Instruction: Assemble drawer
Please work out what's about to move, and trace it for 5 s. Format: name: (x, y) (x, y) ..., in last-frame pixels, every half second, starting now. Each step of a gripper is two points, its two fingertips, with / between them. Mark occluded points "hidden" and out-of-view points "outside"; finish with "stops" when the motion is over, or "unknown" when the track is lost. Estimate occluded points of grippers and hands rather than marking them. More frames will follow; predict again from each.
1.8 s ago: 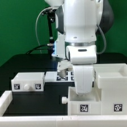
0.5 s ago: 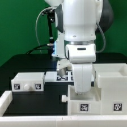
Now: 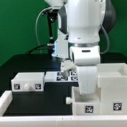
white drawer with round knob: (89, 102) (89, 102) (89, 103) (89, 103) (89, 103) (89, 103) (89, 103) (92, 103) (98, 103) (106, 103) (109, 103)
gripper: (84, 96)/(84, 95) (84, 96)/(84, 96) (80, 92)/(79, 86) (59, 95)/(60, 86) (60, 104)/(61, 93) (59, 105)/(61, 94) (60, 102)/(62, 92) (65, 102)/(67, 92) (71, 102)/(75, 91) (82, 101)/(85, 90) (83, 102)/(87, 90)

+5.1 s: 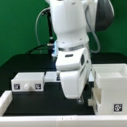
gripper: (80, 102)/(84, 91) (59, 97)/(65, 88) (59, 97)/(65, 88) (51, 93)/(58, 84) (53, 89)/(63, 82) (31, 83)/(45, 77) (27, 82)/(43, 76) (20, 81)/(42, 77) (19, 81)/(41, 77) (10, 84)/(31, 81) (10, 86)/(30, 83)

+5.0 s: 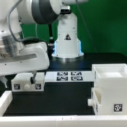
white drawer with knob and lipped front: (29, 82) (29, 82) (29, 82) (29, 82) (29, 82) (29, 82) (29, 82) (29, 82) (29, 82) (29, 82) (30, 79)
gripper: (10, 86)/(30, 83) (21, 83)/(41, 80) (14, 84)/(34, 80) (13, 83)/(33, 81) (16, 84)/(35, 82) (13, 87)/(32, 85) (15, 87)/(34, 86) (16, 89)/(34, 87) (17, 90)/(35, 87) (23, 89)/(29, 88) (26, 88)/(31, 87)

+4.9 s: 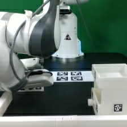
white drawer with knob and lipped front: (29, 82) (34, 67) (37, 64) (33, 72) (28, 80) (23, 86) (32, 89) (33, 93) (33, 96) (34, 98) (34, 98)
gripper: (25, 89)/(29, 88) (33, 70)/(38, 69) (29, 67)/(34, 66) (25, 67)/(31, 66) (20, 68)/(27, 68) (20, 70)/(26, 71) (29, 74)/(35, 75) (31, 77)/(37, 77) (23, 76)/(44, 77) (30, 75)/(55, 73) (33, 74)/(58, 69)

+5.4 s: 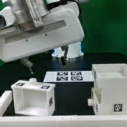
white drawer with knob and lipped front: (34, 98) (34, 98) (34, 98) (34, 98) (34, 98) (34, 98) (35, 98) (35, 92) (32, 86) (30, 88) (29, 94)
gripper: (36, 72)/(61, 65) (35, 77)/(60, 71) (37, 88)/(63, 82) (28, 99)/(53, 94) (40, 104)/(63, 100) (46, 102)/(58, 100) (50, 100)/(52, 100) (49, 86)/(50, 86) (44, 89)/(46, 88) (46, 80)/(47, 80) (49, 88)/(51, 88)

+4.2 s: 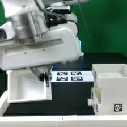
white drawer with knob and lipped front: (30, 84) (29, 90) (29, 96) (30, 102) (30, 104) (30, 104) (30, 104) (30, 104) (30, 104) (30, 103) (28, 100)
gripper: (44, 80)/(45, 80) (42, 80)/(44, 80) (49, 93)/(51, 93) (46, 98)/(48, 98) (36, 98)/(57, 98) (39, 94)/(61, 93) (40, 95)/(63, 93) (39, 103)/(61, 103) (35, 103)/(57, 103) (42, 103)/(49, 103) (45, 103)/(46, 103)

